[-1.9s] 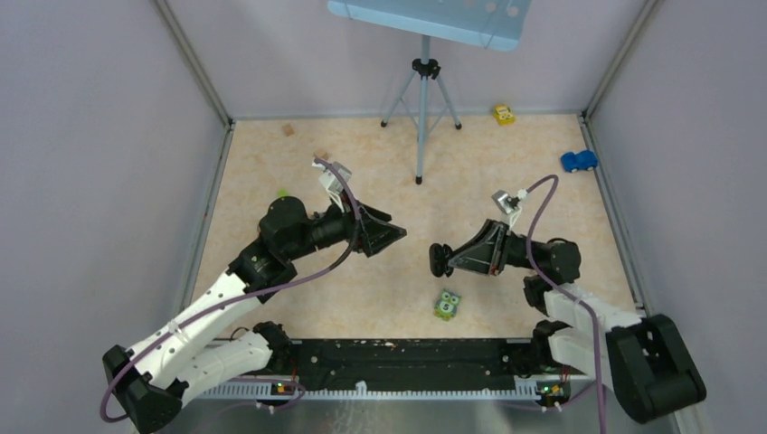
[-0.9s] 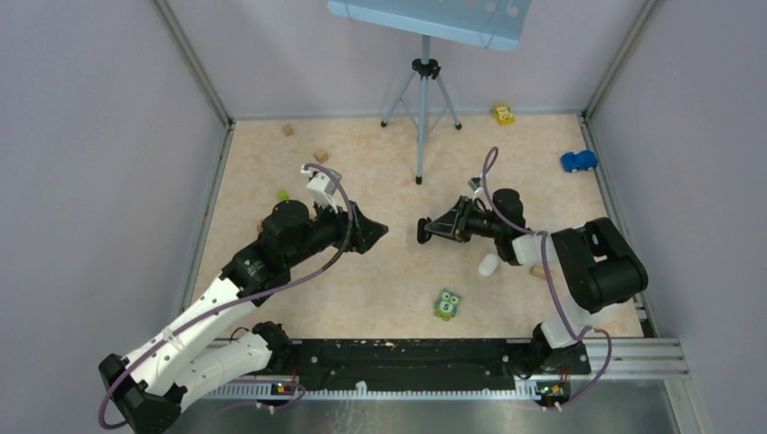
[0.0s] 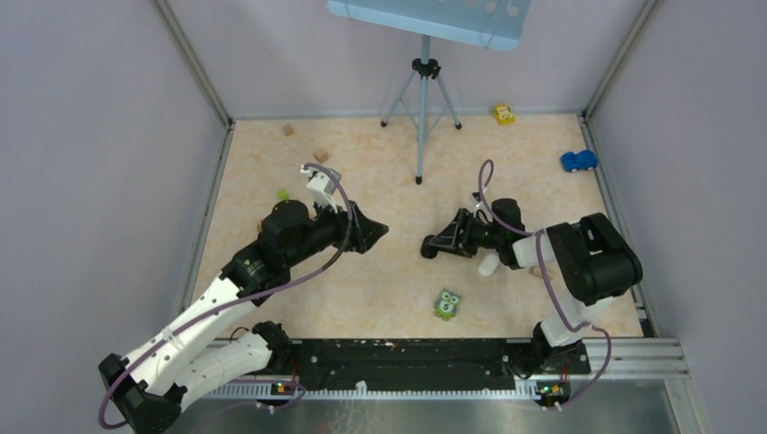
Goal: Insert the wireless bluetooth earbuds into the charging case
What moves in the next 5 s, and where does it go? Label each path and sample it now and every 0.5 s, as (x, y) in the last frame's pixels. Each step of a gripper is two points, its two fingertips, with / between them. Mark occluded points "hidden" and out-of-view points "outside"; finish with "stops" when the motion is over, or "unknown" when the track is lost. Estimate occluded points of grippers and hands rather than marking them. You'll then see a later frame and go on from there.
robot's left gripper: (366, 221)/(387, 227) (368, 222)/(388, 229) (372, 227)/(392, 234) (376, 228)/(395, 234) (376, 228)/(396, 235) (378, 230)/(397, 236) (379, 231)/(398, 237) (379, 235)/(398, 241) (385, 243)/(403, 248) (395, 255)/(413, 257) (396, 255)/(414, 257)

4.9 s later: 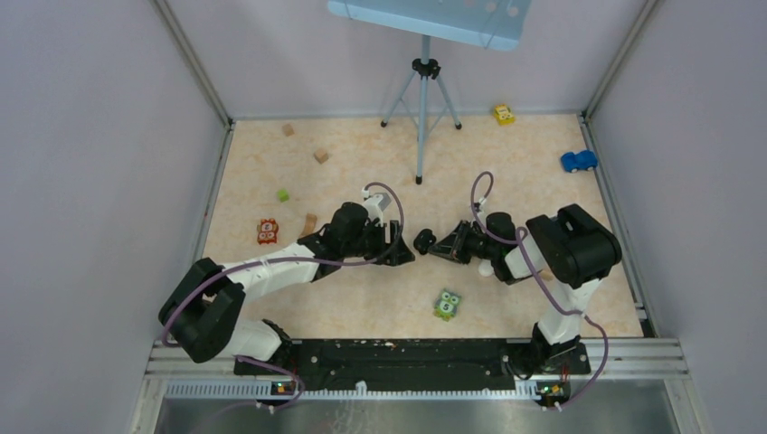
black earbud charging case: (424, 242) (424, 246) (425, 246) (425, 246) (425, 246) (422, 239) (418, 225) stops
robot's left gripper: (396, 255)/(414, 257) (403, 247)/(424, 252) (412, 246)/(432, 249) (424, 241)/(442, 245) (425, 244)/(437, 249) (423, 241)/(430, 244) (421, 217)/(425, 218) (429, 217)/(427, 218) (428, 217)/(424, 217) stops
robot's right gripper: (428, 249)/(429, 250) (430, 251)/(430, 251) (430, 252)/(430, 252) (430, 252)/(430, 252) (430, 252)/(431, 252) (431, 244)/(436, 247) (446, 222)/(455, 218) (463, 233)/(452, 216) (449, 243)/(439, 220) (428, 230)/(423, 217) (426, 224)/(424, 219)

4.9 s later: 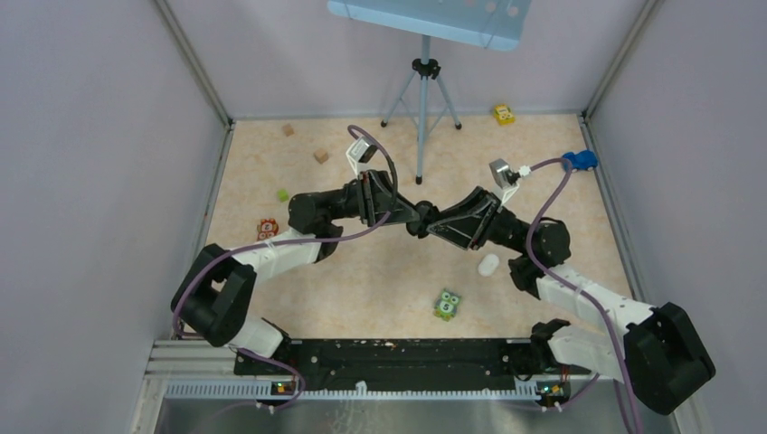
robot's right gripper: (426, 224)/(424, 219) (429, 233)/(421, 221) (436, 232)/(431, 214) (424, 223)/(425, 209) (429, 227)/(431, 215) (434, 240)/(434, 223) (444, 248)/(439, 227) (440, 242)/(431, 225) (436, 237)/(426, 222) (429, 226)/(421, 214) (427, 223)/(420, 213)

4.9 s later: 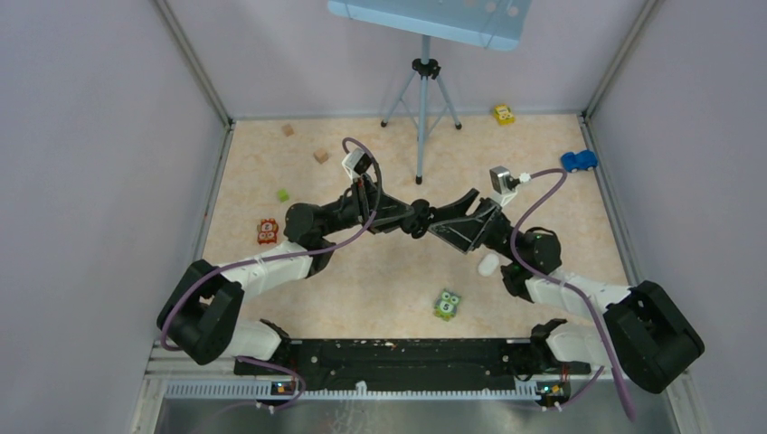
robot's left gripper: (419, 212)/(415, 208) (419, 212)/(415, 209) (418, 211)/(414, 208) (418, 209)/(413, 204) (413, 199)/(407, 196) (413, 199)/(407, 195) (411, 199)/(405, 195) (411, 200)/(405, 196) (411, 200)/(405, 196) (410, 201)/(404, 197) (410, 209)/(387, 198)
robot's right gripper: (428, 224)/(420, 213) (424, 221)/(419, 215) (423, 221)/(419, 216) (428, 227)/(418, 214) (429, 225)/(416, 207) (427, 220)/(417, 207) (425, 214)/(417, 206) (424, 212)/(415, 203) (422, 212)/(415, 203) stops

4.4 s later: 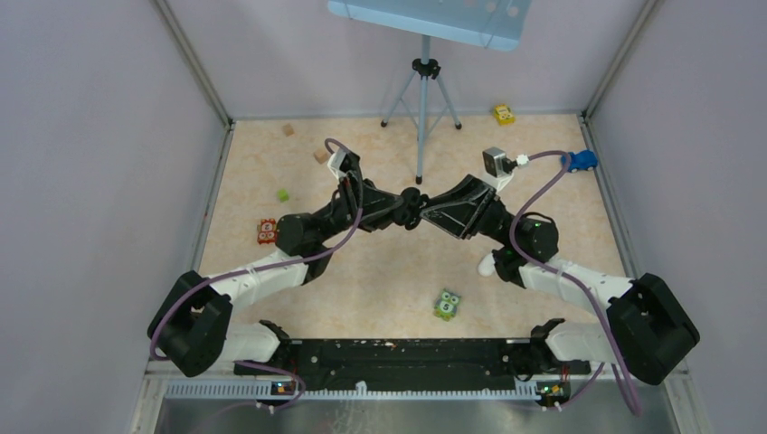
black earbud charging case: (410, 209) (415, 219) (419, 229) (428, 236) stops
robot's left gripper: (410, 201)/(404, 197) (411, 206)/(390, 196) (388, 246)/(375, 229) (364, 212)/(382, 212) (402, 238)/(417, 245) (417, 245)/(427, 251) (416, 247)/(423, 251) (417, 246)/(424, 250) (419, 246)/(425, 249) stops
robot's right gripper: (419, 209)/(415, 205) (418, 211)/(414, 208) (427, 225)/(425, 224) (438, 236)/(438, 235) (434, 241)/(436, 241) stops

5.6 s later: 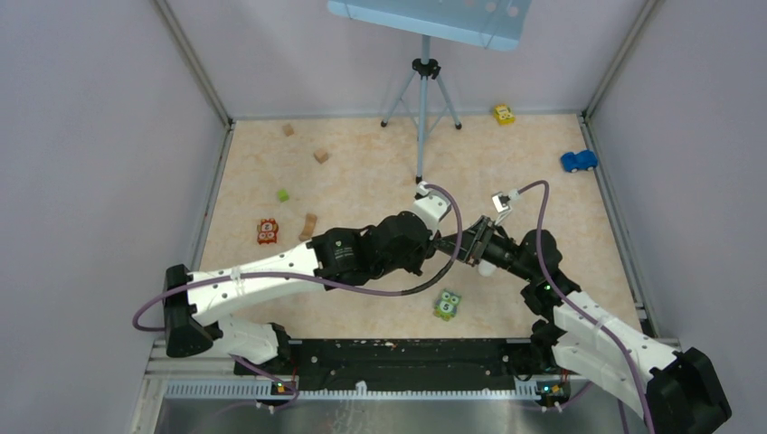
black earbud charging case: (430, 242) (428, 243) (425, 248) (423, 253) (421, 258) (426, 284) (414, 271) (409, 269) (413, 278) stops
robot's left gripper: (428, 248)/(428, 248) (420, 248)/(420, 248) (420, 251)/(420, 251) (421, 247)/(421, 247) (397, 231)/(397, 231) (377, 226)/(377, 226) (381, 229)/(381, 229) stops
robot's right gripper: (432, 241)/(433, 241) (430, 243)/(431, 243) (429, 246)/(431, 246) (428, 251)/(430, 251) (426, 255)/(427, 254) (434, 281)/(431, 278) (417, 264)/(416, 262) (410, 270)/(412, 271) (414, 273)/(417, 274) (413, 274)/(422, 276) (434, 250)/(457, 248)

